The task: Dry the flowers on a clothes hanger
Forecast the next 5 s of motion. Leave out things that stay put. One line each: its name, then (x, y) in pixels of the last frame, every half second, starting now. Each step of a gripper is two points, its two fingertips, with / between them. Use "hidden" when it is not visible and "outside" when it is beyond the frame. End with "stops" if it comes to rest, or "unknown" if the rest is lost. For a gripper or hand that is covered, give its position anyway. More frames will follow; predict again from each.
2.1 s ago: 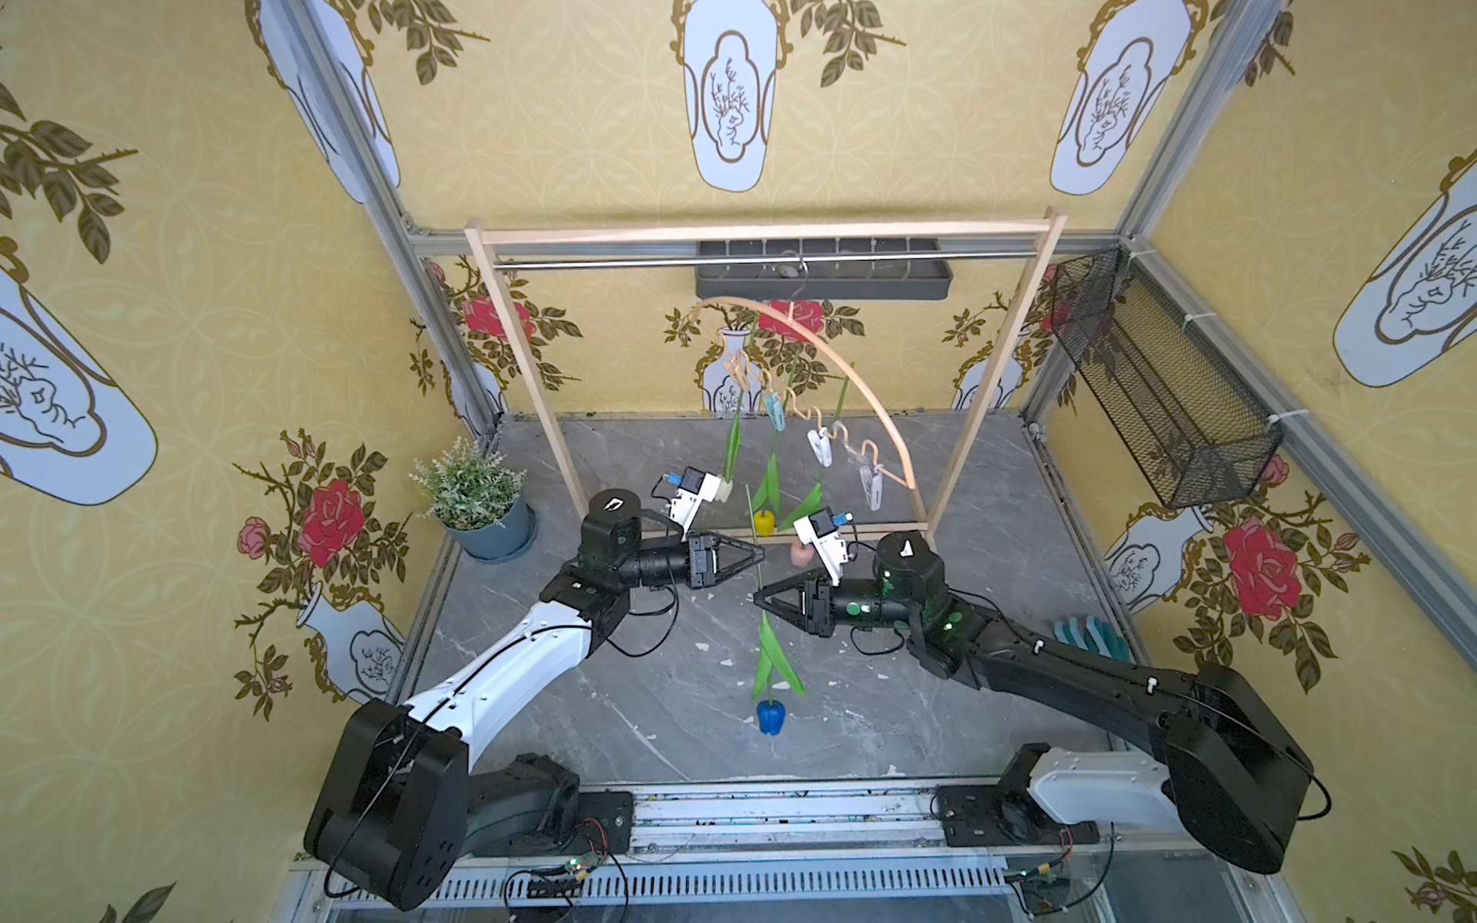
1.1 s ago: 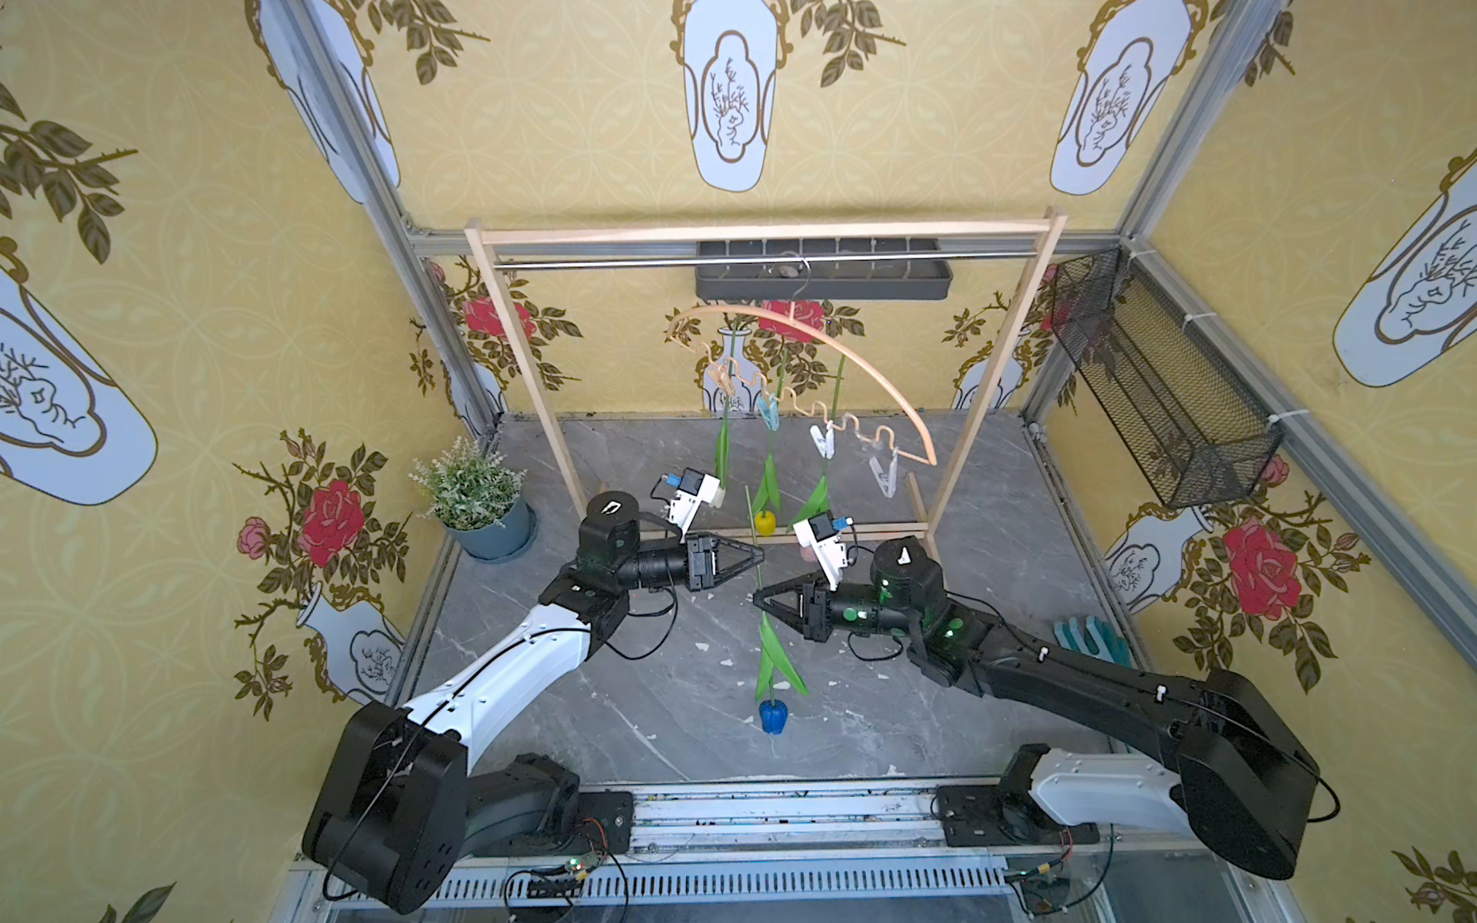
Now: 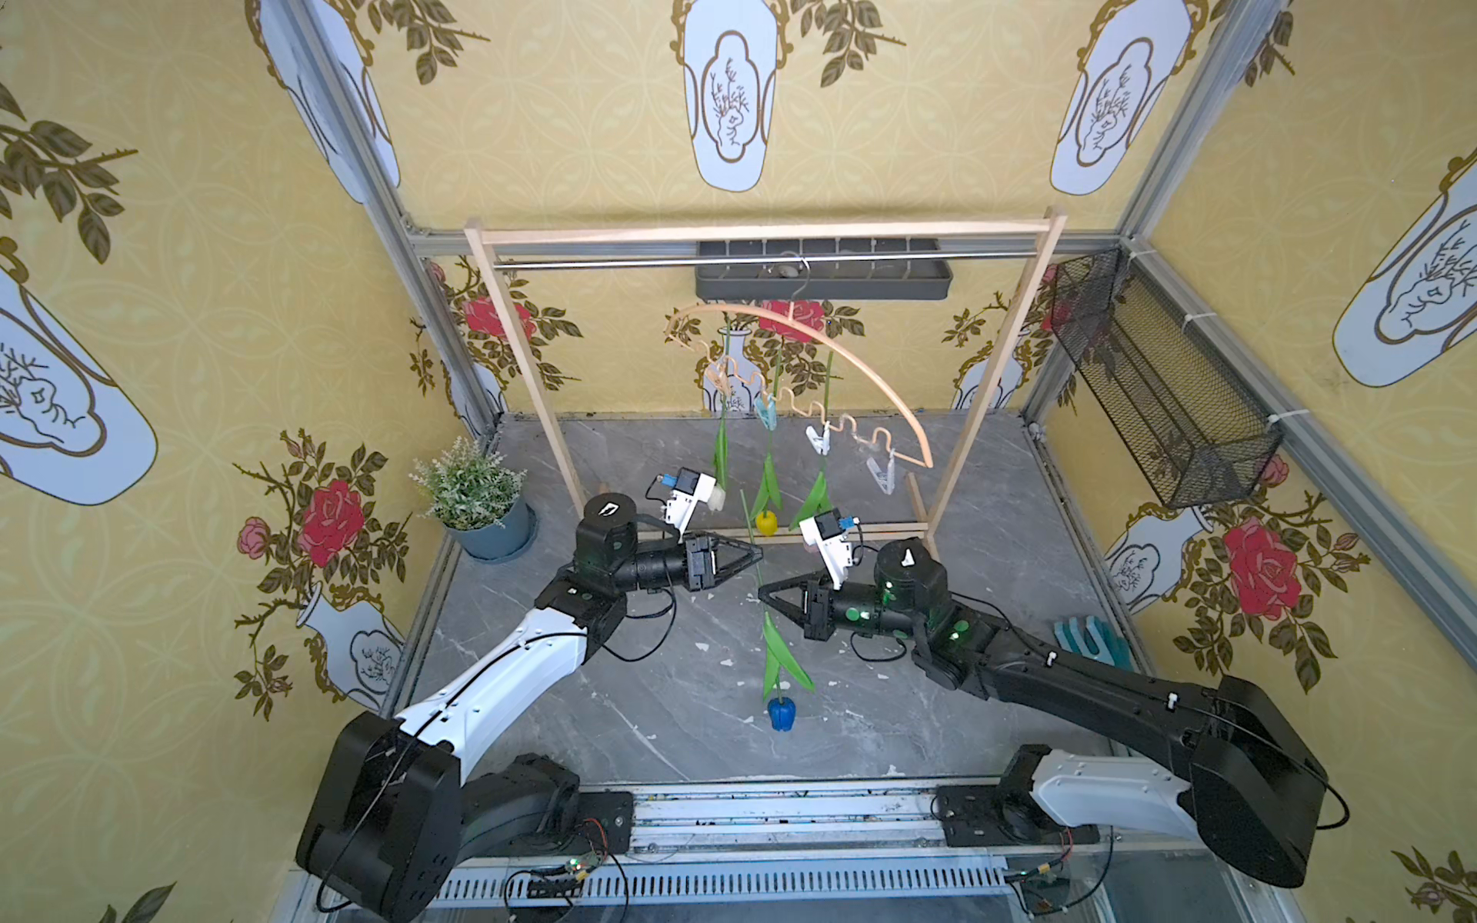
blue tulip: (773, 651) (773, 652) (774, 651) (776, 650) (777, 653) (775, 651) (779, 673) (821, 701) (864, 701) (895, 648) (901, 602)
white tulip: (720, 452) (723, 448) (725, 443) (726, 440) (728, 438) (732, 434) (732, 436) (734, 434) (736, 427) stops
robot's left gripper: (758, 552)/(761, 553) (747, 534)/(754, 535) (767, 554)/(767, 554) (769, 550)/(770, 550) (769, 552)/(770, 552) (768, 555)/(769, 556) (757, 528)/(767, 533) (763, 512)/(778, 525) (786, 503)/(806, 520) (801, 498)/(825, 516) (819, 487)/(842, 505)
robot's right gripper: (759, 594)/(759, 593) (754, 603)/(754, 603) (758, 590)/(759, 590) (761, 597)/(768, 593) (758, 601)/(766, 596) (761, 599)/(761, 599) (756, 627)/(756, 627) (807, 644)/(807, 644) (857, 647)/(857, 647) (899, 595)/(900, 596) (914, 547)/(914, 548)

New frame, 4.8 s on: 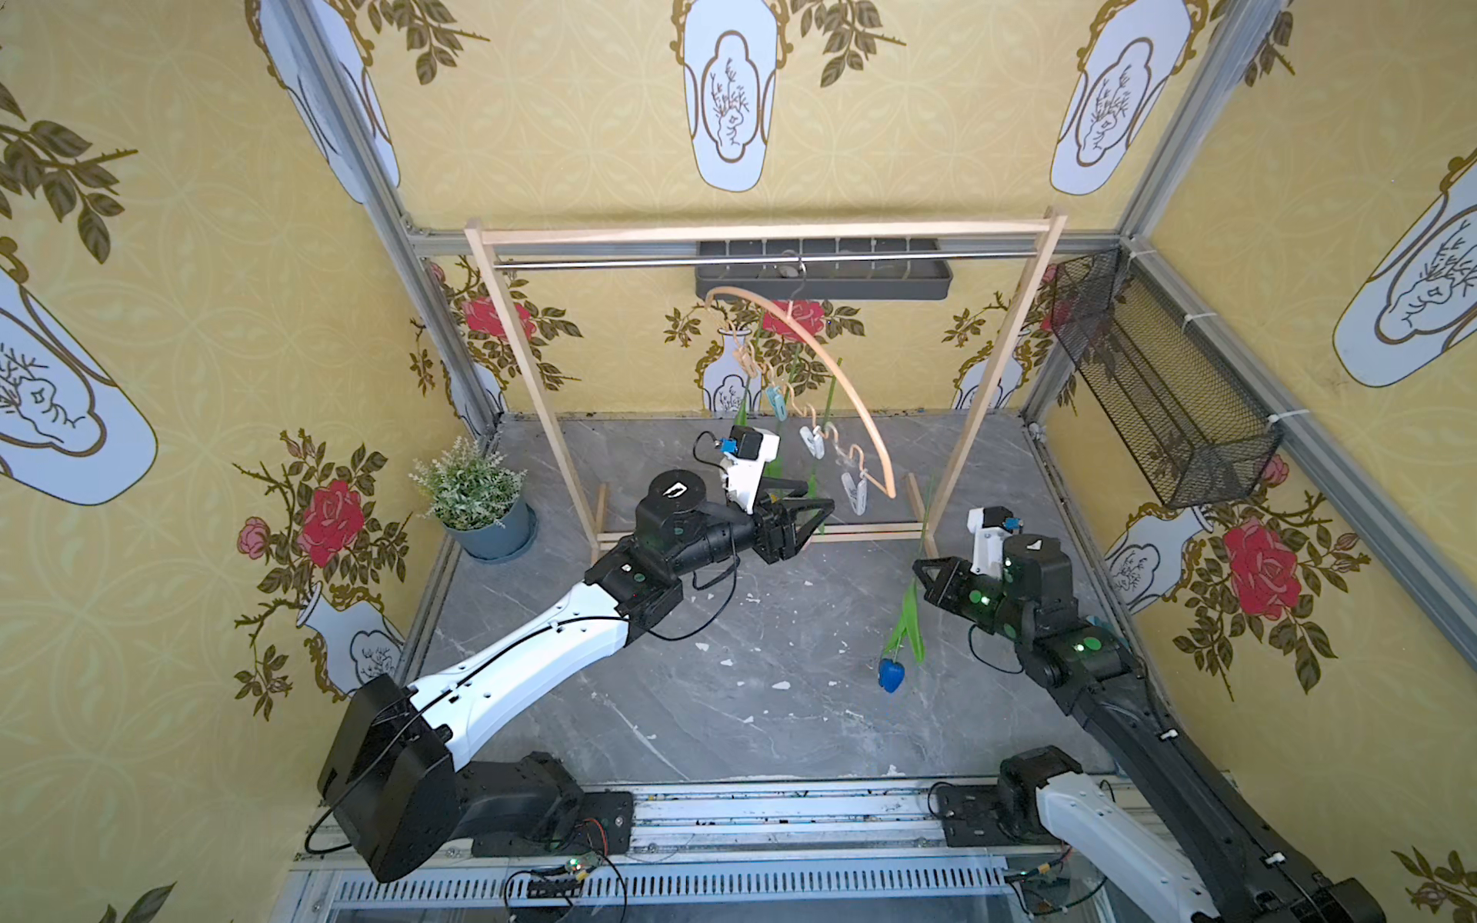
blue tulip: (907, 614) (893, 584) (870, 586) (867, 587) (863, 591) (860, 593) (857, 593) (858, 592) (859, 596) (845, 607) (845, 588)
pink tulip: (810, 494) (808, 498) (805, 496) (801, 496) (803, 498) (803, 494) (801, 492) (798, 491) (793, 487) (785, 480) (782, 480)
robot's left gripper: (808, 487)/(833, 505) (828, 484)/(849, 502) stops
robot's right gripper: (915, 565)/(915, 565) (893, 533)/(894, 533) (865, 535)/(865, 535) (860, 537)/(861, 537) (854, 540)/(854, 540) (851, 543)/(851, 543) (848, 543)/(848, 543) (848, 542)/(848, 542) (858, 561)/(858, 561) (845, 557)/(845, 557) (847, 541)/(847, 541)

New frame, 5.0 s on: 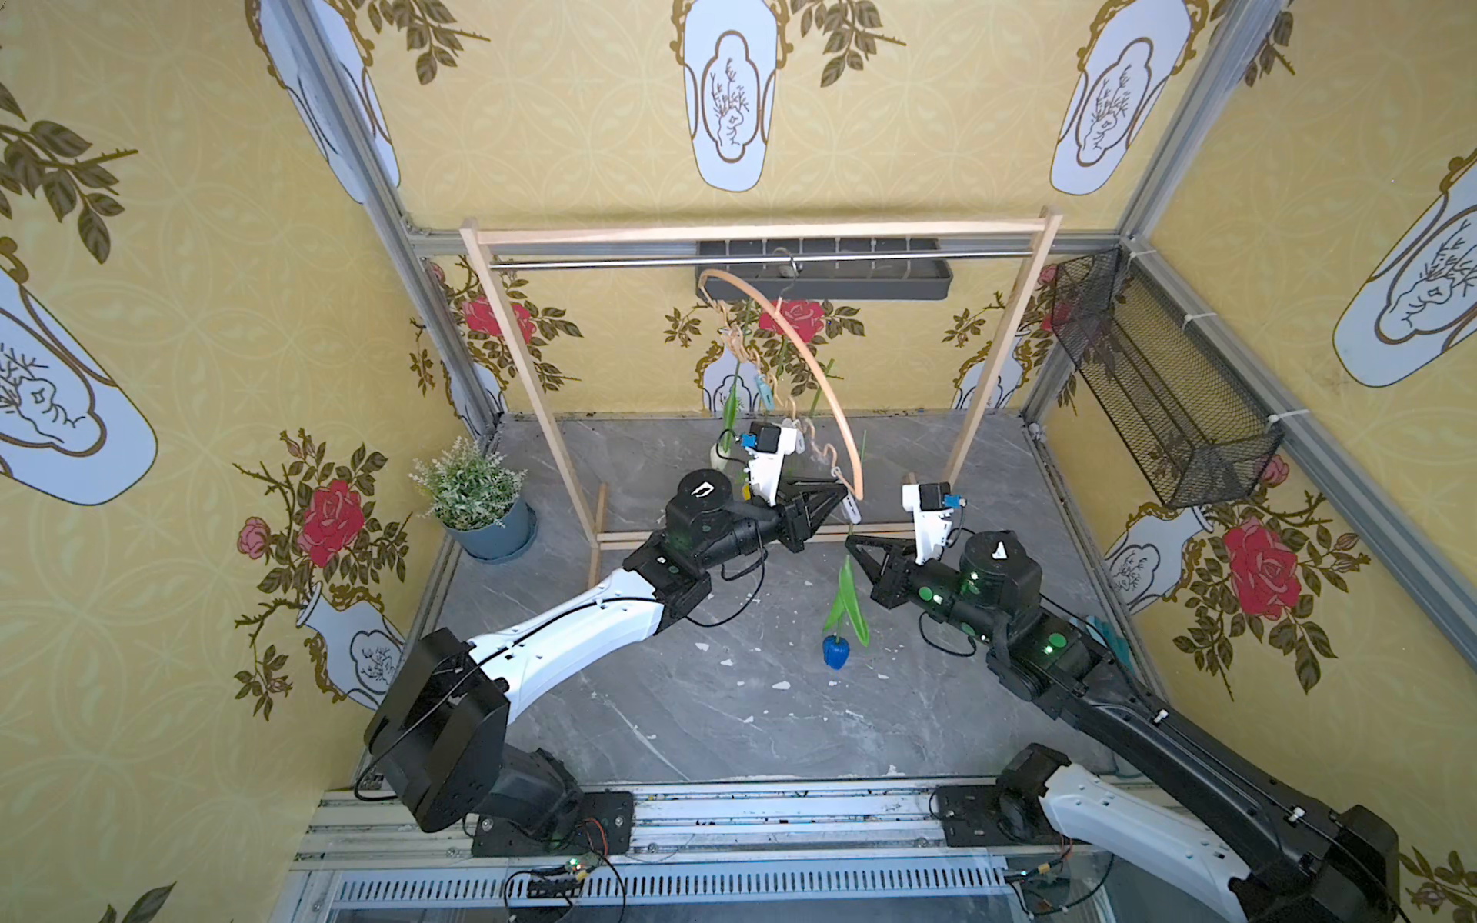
blue tulip: (845, 588) (845, 586) (842, 584) (842, 581) (842, 581) (834, 581) (829, 579) (831, 577) (828, 573) (805, 542) (809, 536)
white tulip: (729, 408) (734, 411) (729, 408) (713, 422) (718, 427) (718, 420) (700, 428) (695, 444) (722, 422) (699, 418) (697, 420)
robot's left gripper: (839, 486)/(846, 489) (839, 486)/(845, 490) (839, 486)/(844, 489) (837, 483)/(846, 488) (836, 483)/(846, 489) (833, 484)/(840, 488) (829, 481)/(838, 486) (824, 483)/(837, 491) (814, 482)/(837, 495) (795, 498)/(821, 511) (769, 512)/(799, 528)
robot's right gripper: (847, 541)/(847, 541) (846, 541)/(846, 541) (845, 537)/(846, 537) (846, 534)/(846, 534) (844, 536)/(844, 536) (837, 535)/(837, 535) (834, 530)/(834, 530) (835, 527)/(835, 527) (835, 527)/(835, 527) (846, 522)/(859, 520) (874, 532)/(906, 534)

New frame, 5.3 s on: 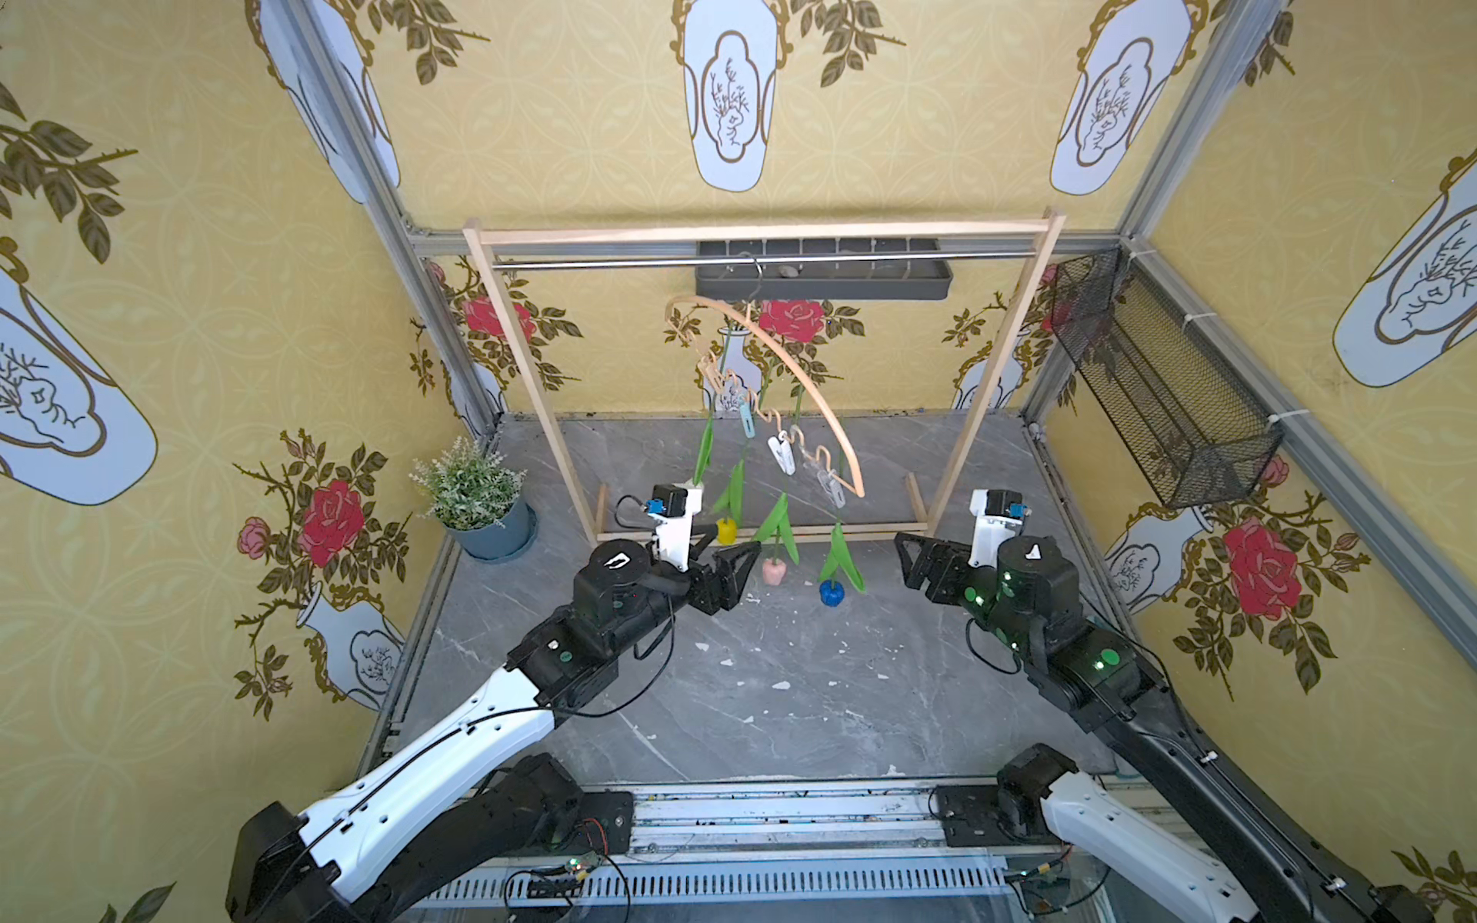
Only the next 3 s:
white tulip: (704, 450) (696, 432) (693, 433) (695, 424) (695, 430) (694, 441) (692, 418)
yellow tulip: (734, 487) (731, 470) (735, 481) (735, 465) (736, 465) (737, 477) (732, 455)
pink tulip: (778, 517) (771, 502) (773, 502) (769, 491) (764, 493) (766, 500) (771, 475)
robot's left gripper: (718, 529)/(758, 545) (573, 523)/(644, 519) (466, 557)/(529, 530) (495, 574)/(555, 556) (522, 565)/(583, 557) stops
robot's right gripper: (899, 536)/(945, 545) (925, 539)/(984, 553) (1037, 558)/(1085, 601) (1018, 564)/(1069, 596) (987, 563)/(1041, 582) stops

